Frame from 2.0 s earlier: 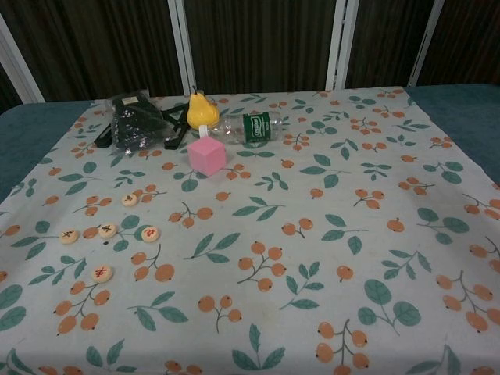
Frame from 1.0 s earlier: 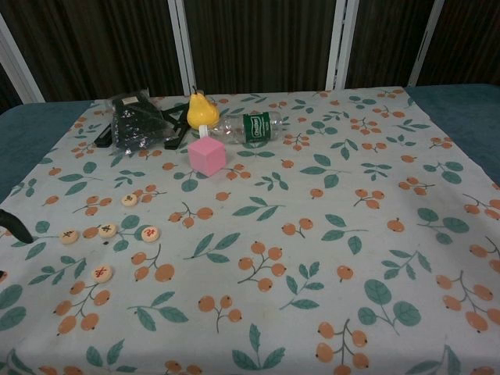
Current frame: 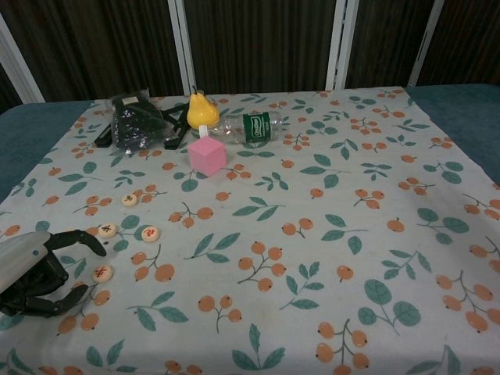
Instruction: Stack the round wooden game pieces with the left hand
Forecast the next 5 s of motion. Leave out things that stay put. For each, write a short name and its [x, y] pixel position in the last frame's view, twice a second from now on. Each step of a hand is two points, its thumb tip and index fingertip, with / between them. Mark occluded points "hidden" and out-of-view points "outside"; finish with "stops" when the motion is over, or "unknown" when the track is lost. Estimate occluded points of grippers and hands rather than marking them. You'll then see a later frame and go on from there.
round wooden piece with red character: [102, 273] [102, 273] [102, 275] [93, 253] [50, 216] [60, 227] [63, 230] [64, 232] [66, 232] [66, 232] hidden
left robot hand: [87, 287]/[105, 255] [94, 287]/[108, 266] [98, 286]/[108, 267] [90, 263]/[99, 244] [48, 224]/[56, 208] [57, 235]/[65, 219] [61, 239]/[68, 223] [62, 239]/[70, 223] [66, 234]/[75, 218] [97, 232]/[105, 213] [99, 238]/[106, 221]

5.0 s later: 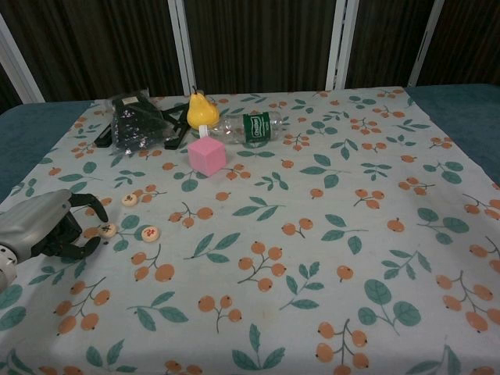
round wooden piece with black character: [107, 230] [107, 230] [107, 230] [100, 227] [78, 223] [69, 224] [69, 226] [70, 227] [70, 227] [70, 227] [66, 228]
left robot hand: [99, 238]/[106, 221] [104, 239]/[111, 222] [106, 239]/[112, 222] [99, 236]/[105, 220] [77, 231]/[84, 215] [67, 231]/[74, 216] [68, 233]/[74, 218] [69, 234]/[76, 219] [73, 234]/[83, 216] [77, 247]/[89, 228] [73, 250]/[86, 233]

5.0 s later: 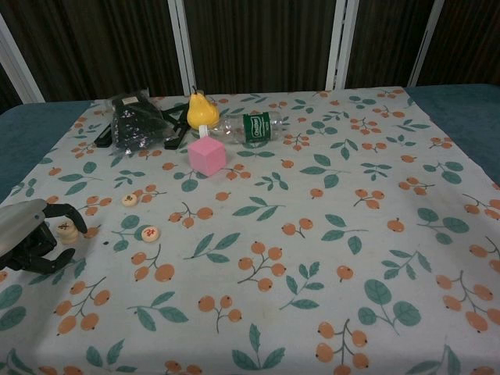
round wooden piece with red character: [150, 234] [150, 234] [150, 234] [150, 234] [150, 234] [149, 234] [144, 227] [87, 210] [61, 219] [60, 222] [60, 224]
left robot hand: [73, 250]/[86, 233] [73, 246]/[84, 228] [115, 237]/[125, 216] [140, 244]/[148, 223] [148, 244]/[157, 224] [150, 242]/[155, 227] [145, 236]/[151, 220] [88, 218]/[95, 202] [62, 226]/[69, 211] [61, 229]/[67, 215] [62, 227]/[69, 211]

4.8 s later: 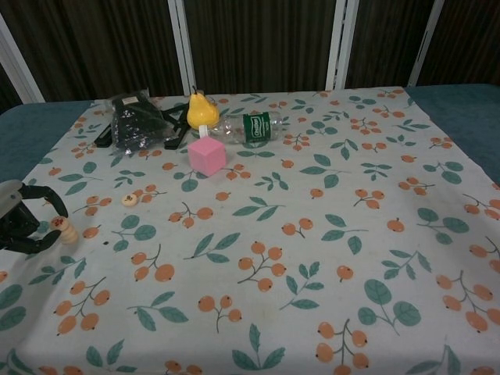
round wooden piece with black character: [129, 200] [129, 200] [129, 200] [129, 200] [129, 200] [129, 200] [129, 200] [130, 198] [124, 182] [66, 193] [54, 207]
left robot hand: [59, 231]/[66, 216] [65, 221]/[74, 202] [93, 198]/[101, 179] [123, 192]/[130, 174] [133, 201]/[138, 184] [133, 207]/[137, 191] [130, 207]/[133, 193] [131, 206]/[134, 192] [125, 190]/[129, 176] [66, 201]/[75, 186] [54, 215]/[63, 201]

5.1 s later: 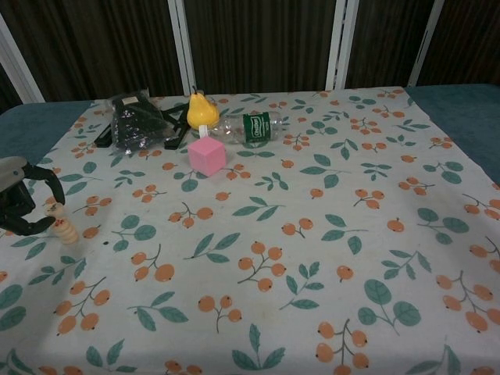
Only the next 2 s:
left robot hand: [54, 218]/[63, 204] [53, 224]/[62, 210] [50, 226]/[60, 211] [50, 227]/[61, 210] [28, 215]/[50, 171]

